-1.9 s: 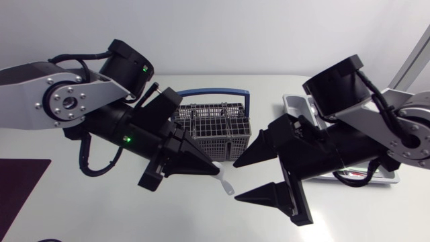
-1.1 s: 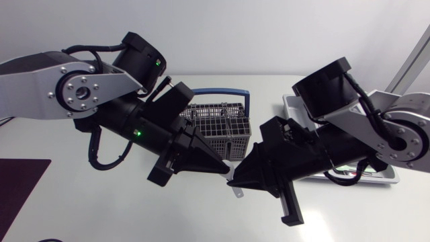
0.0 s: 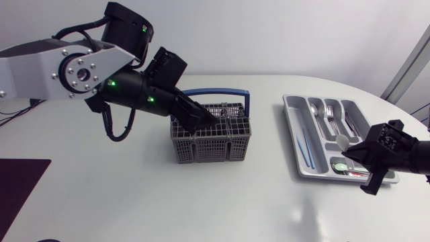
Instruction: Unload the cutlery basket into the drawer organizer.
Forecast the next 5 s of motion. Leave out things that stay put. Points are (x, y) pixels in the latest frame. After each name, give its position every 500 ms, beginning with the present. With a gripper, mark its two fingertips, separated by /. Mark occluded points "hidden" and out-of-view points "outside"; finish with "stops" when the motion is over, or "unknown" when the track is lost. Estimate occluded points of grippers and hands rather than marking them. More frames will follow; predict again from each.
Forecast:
white plastic spoon: (349, 151) (352, 158) (354, 165) (356, 170) stops
grey cutlery basket with blue handle: (210, 129) (210, 129) (210, 129) (210, 129) (210, 129) (209, 129) (208, 128) (208, 128) (203, 128) stops
robot's left gripper: (200, 114)/(214, 126) (189, 113)/(203, 123) (186, 114)/(201, 124) (168, 109)/(183, 117) (148, 122)/(169, 132) (154, 129)/(174, 139) (140, 120)/(161, 129) (148, 128)/(167, 136) (150, 127)/(169, 135) (145, 127)/(165, 136) (139, 121)/(160, 129)
robot's right gripper: (341, 155)/(341, 154) (360, 162)/(360, 162) (356, 174)/(364, 163) (341, 160)/(359, 137) (273, 132)/(292, 112) (243, 133)/(261, 118) (253, 116)/(273, 100) (250, 125)/(269, 113) (243, 127)/(263, 113) (240, 128)/(260, 114) (246, 129)/(266, 115)

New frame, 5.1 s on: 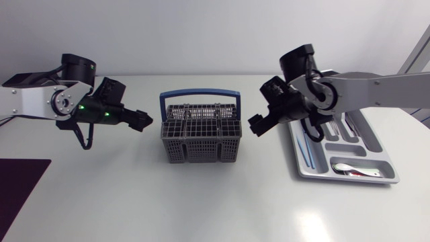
robot's left gripper: (133, 118)/(154, 125) (109, 103)/(134, 112) (94, 102)/(123, 113) (79, 110)/(111, 121) (60, 125)/(96, 131) (55, 139)/(93, 144) (57, 150)/(94, 153) stops
robot's right gripper: (251, 126)/(273, 112) (287, 108)/(315, 93) (320, 102)/(356, 91) (341, 114)/(381, 107) (356, 124)/(401, 119) (350, 138)/(393, 136) (339, 150)/(377, 150) stops

